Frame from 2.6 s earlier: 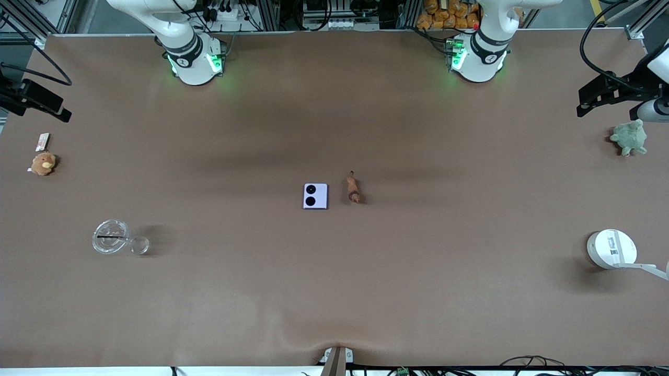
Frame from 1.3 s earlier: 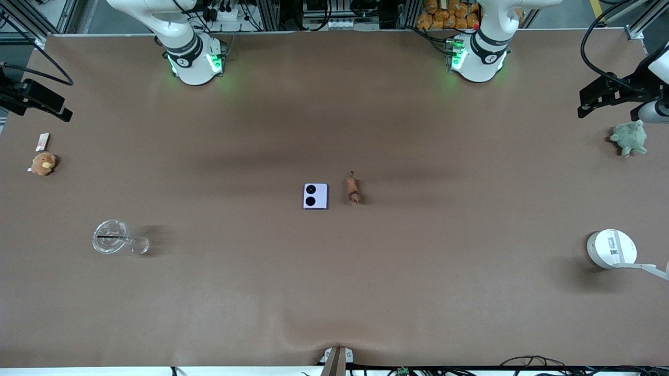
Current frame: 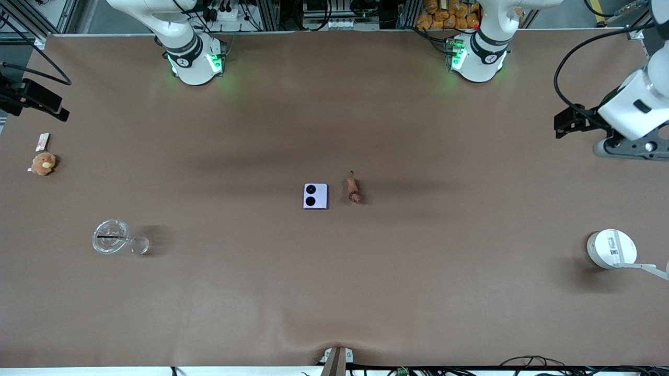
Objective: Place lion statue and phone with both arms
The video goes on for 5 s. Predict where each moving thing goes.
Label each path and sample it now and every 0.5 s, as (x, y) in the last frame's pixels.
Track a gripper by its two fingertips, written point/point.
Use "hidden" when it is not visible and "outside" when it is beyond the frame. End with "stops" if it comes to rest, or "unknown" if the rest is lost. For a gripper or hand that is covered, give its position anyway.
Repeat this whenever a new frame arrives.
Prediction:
left gripper: outside outside outside outside outside outside outside (2, 170)/(25, 171) (20, 181)/(49, 182) (41, 184)/(71, 185) (64, 194)/(94, 196)
right gripper: (604, 148)/(631, 151) (578, 177)/(606, 181) (557, 190)/(584, 194) (495, 192)/(523, 195) (420, 192)/(447, 193) (363, 195)/(388, 191) (345, 193)/(369, 189) (343, 191)/(365, 188) (346, 190)/(361, 188) (349, 191)/(360, 189) (368, 197)/(379, 193)

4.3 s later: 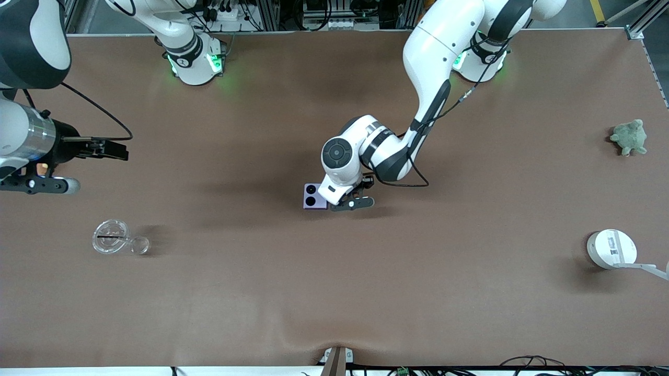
brown lion statue: hidden hidden hidden hidden (555, 237) (562, 254) hidden hidden hidden (568, 265) (568, 265)
lavender flip phone: (316, 196) (316, 196) (316, 196) (316, 196) (316, 196) (316, 196) (316, 196) (316, 196) (316, 196) (314, 196) (297, 206)
left gripper: (35, 181)/(65, 182) (50, 190)/(80, 191) (95, 201)/(124, 203) (190, 212)/(219, 212) (249, 212)/(277, 212) (282, 206)/(310, 204) (298, 200)/(329, 198) (299, 199)/(329, 197) (300, 198)/(329, 196) (301, 197)/(327, 196) (285, 205)/(310, 208)
right gripper: (348, 190)/(360, 188) (350, 193)/(362, 190) (402, 204)/(413, 200) (492, 228)/(504, 226) (554, 242)/(566, 241) (559, 256)/(570, 257) (560, 262)/(572, 264) (562, 264)/(573, 266) (562, 264)/(575, 266) (559, 264)/(578, 267) (565, 262)/(588, 267)

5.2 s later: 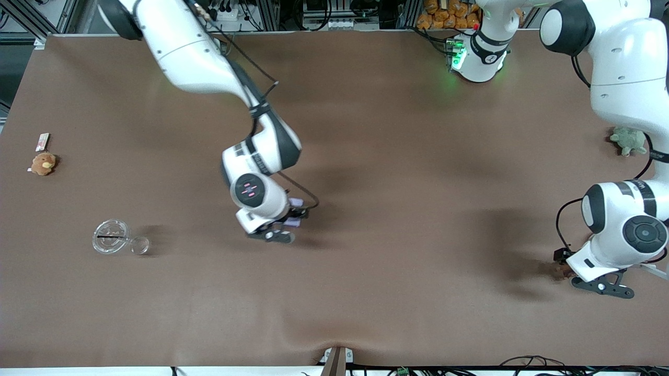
lavender flip phone: (290, 211) (230, 234) (197, 238) (186, 241) stops
left gripper: (277, 209)/(302, 214) (218, 231)/(243, 237) (184, 237)/(209, 240) (174, 241)/(199, 242) (172, 242)/(198, 242) (169, 243)/(201, 243) (148, 255)/(178, 251) (80, 238)/(111, 232) (19, 203)/(47, 197) (3, 133)/(19, 131) (2, 119)/(25, 117)
right gripper: (569, 262)/(592, 266) (575, 258)/(600, 261) (560, 249)/(587, 251) (569, 235)/(595, 236) (594, 210)/(622, 209) (598, 164)/(626, 163) (602, 132)/(631, 132) (608, 110)/(636, 110) (613, 99)/(641, 99) (618, 110)/(646, 112) (618, 114)/(646, 116)

